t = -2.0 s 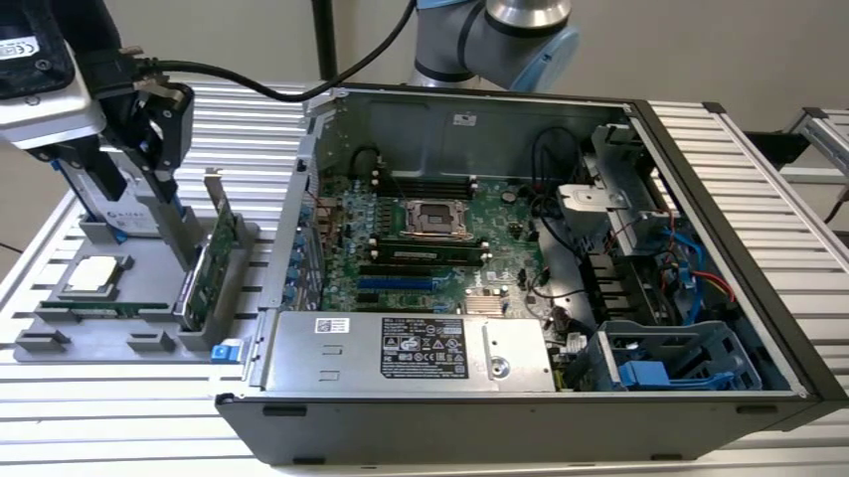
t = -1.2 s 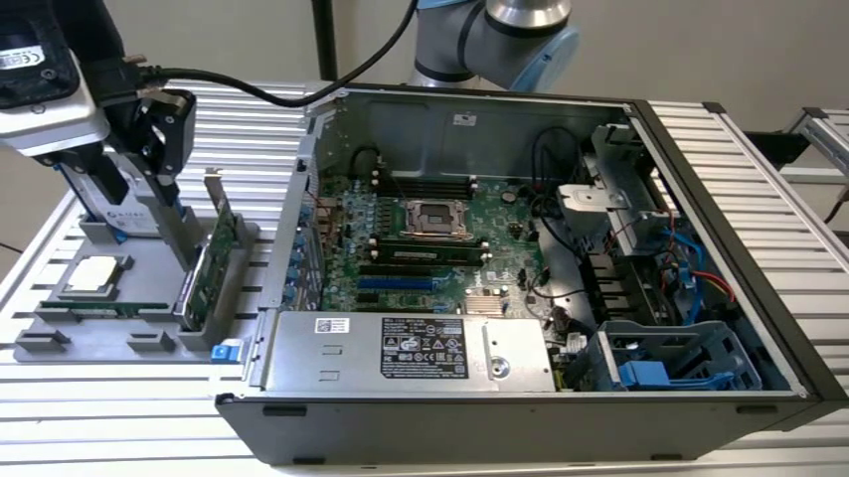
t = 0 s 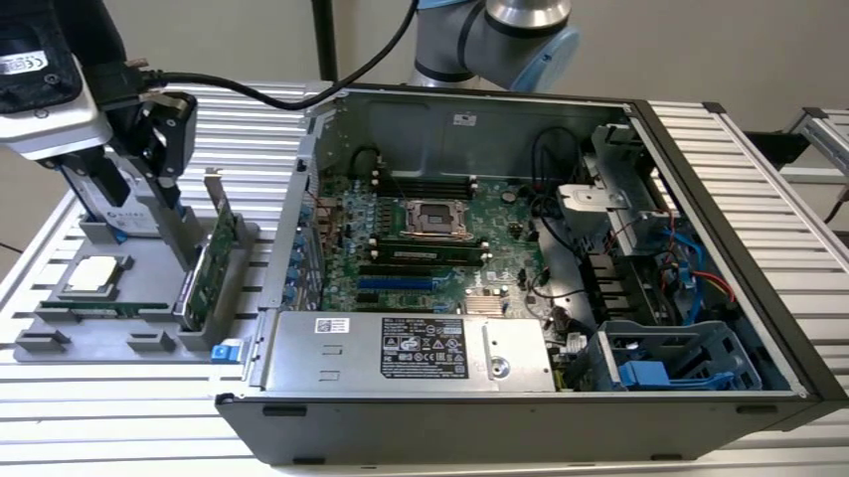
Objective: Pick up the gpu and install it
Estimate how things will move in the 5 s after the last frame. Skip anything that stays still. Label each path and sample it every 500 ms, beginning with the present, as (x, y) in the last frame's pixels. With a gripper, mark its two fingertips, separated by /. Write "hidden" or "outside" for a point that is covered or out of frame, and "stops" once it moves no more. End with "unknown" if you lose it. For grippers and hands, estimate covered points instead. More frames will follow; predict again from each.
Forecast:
gripper: (192, 193)/(83, 187) (192, 194)/(85, 189) (193, 196)/(86, 191) (194, 198)/(87, 192) (195, 199)/(88, 194) (196, 201)/(90, 196) (196, 203)/(91, 198) (197, 204)/(92, 199) stops

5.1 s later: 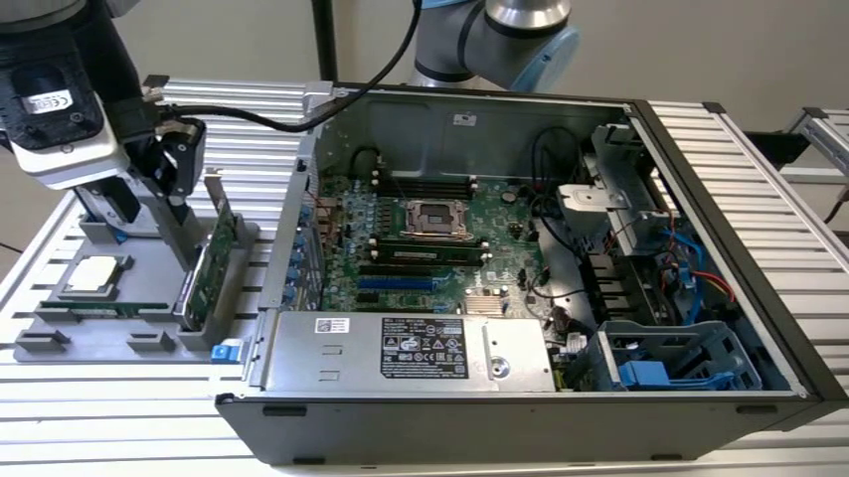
gripper: (200, 210)/(96, 205) (201, 212)/(98, 207) (202, 213)/(100, 208) (203, 214)/(101, 209) (203, 216)/(102, 211) (204, 216)/(103, 211) (204, 217)/(104, 212) (206, 220)/(106, 216) (207, 224)/(108, 219) stops

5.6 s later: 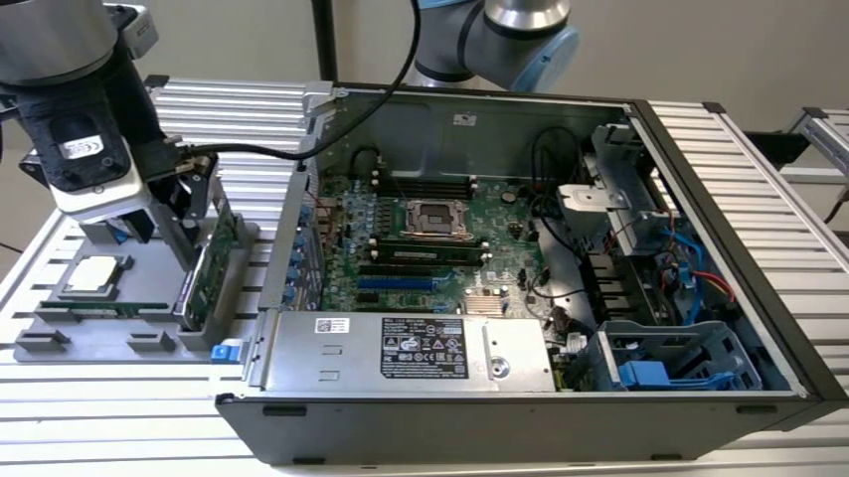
gripper: (210, 232)/(113, 227) (211, 234)/(115, 229) (212, 236)/(116, 232) (213, 239)/(118, 234) (214, 241)/(119, 236) (215, 243)/(121, 239) (216, 247)/(123, 242) (218, 250)/(126, 245) (220, 251)/(128, 247) stops

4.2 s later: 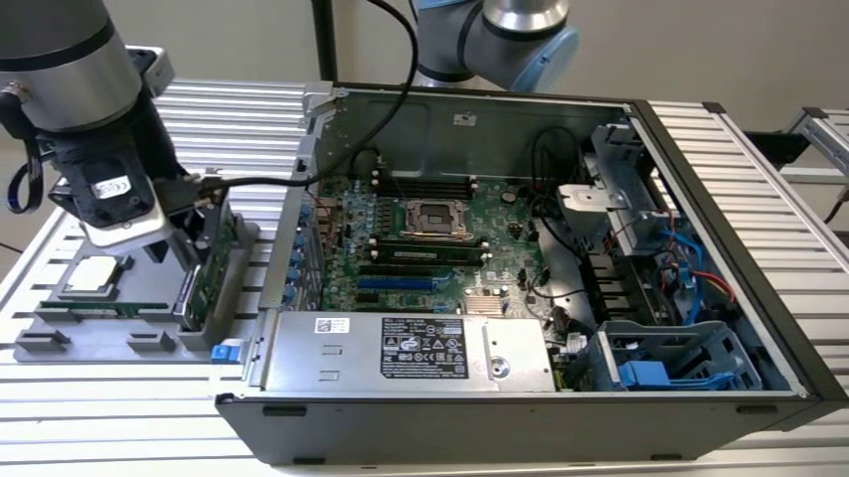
gripper: (220, 252)/(129, 248) (222, 252)/(132, 248) (223, 252)/(134, 248) (225, 252)/(136, 248) (227, 249)/(140, 245) (229, 249)/(144, 245) (231, 249)/(147, 246) (233, 251)/(150, 247) (234, 253)/(152, 249) stops

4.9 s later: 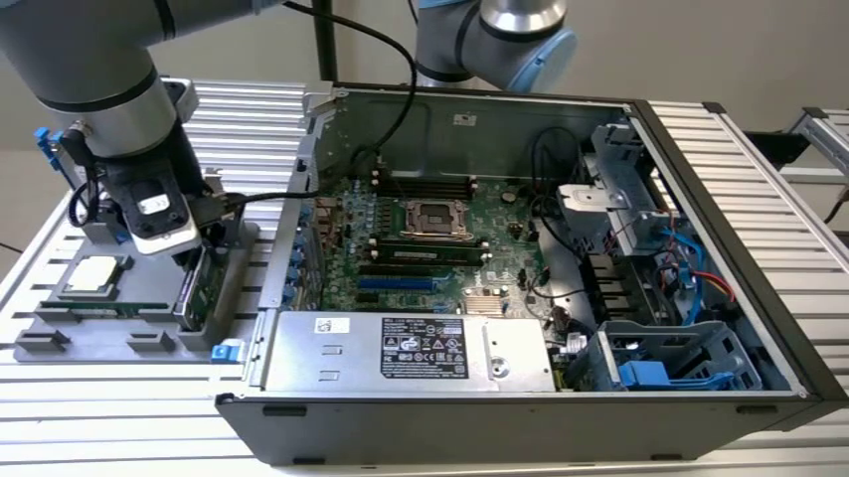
gripper: (237, 256)/(156, 253) (235, 260)/(155, 256) (236, 261)/(156, 258) (236, 262)/(156, 259) (236, 262)/(157, 259) (200, 267)/(200, 267) stops

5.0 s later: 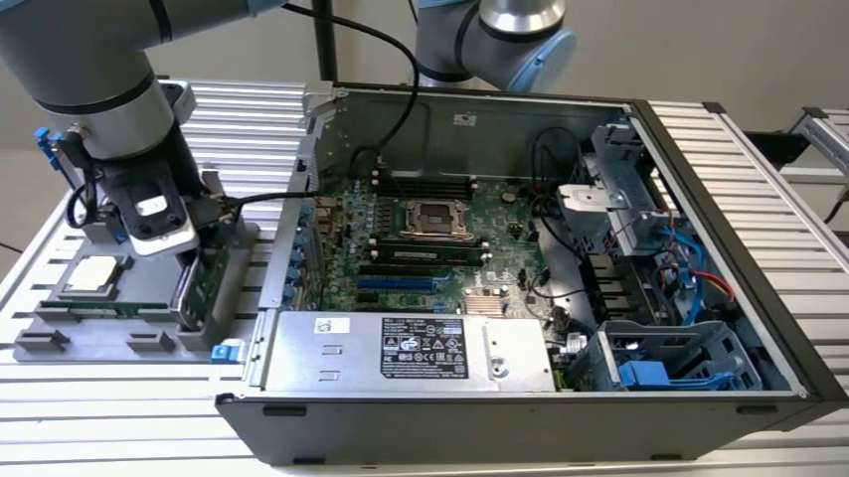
green graphics card: (206, 261) (204, 259) (203, 257) (202, 256) (201, 255) (201, 254) (200, 253) (200, 252) (199, 250) stops
gripper: (198, 263)/(198, 263) (197, 260)/(197, 260) (196, 258)/(196, 258) (195, 256)/(195, 256) (194, 255)/(194, 255) (194, 254)/(194, 254) (193, 253)/(193, 253) (193, 253)/(193, 253) (193, 251)/(193, 251) stops

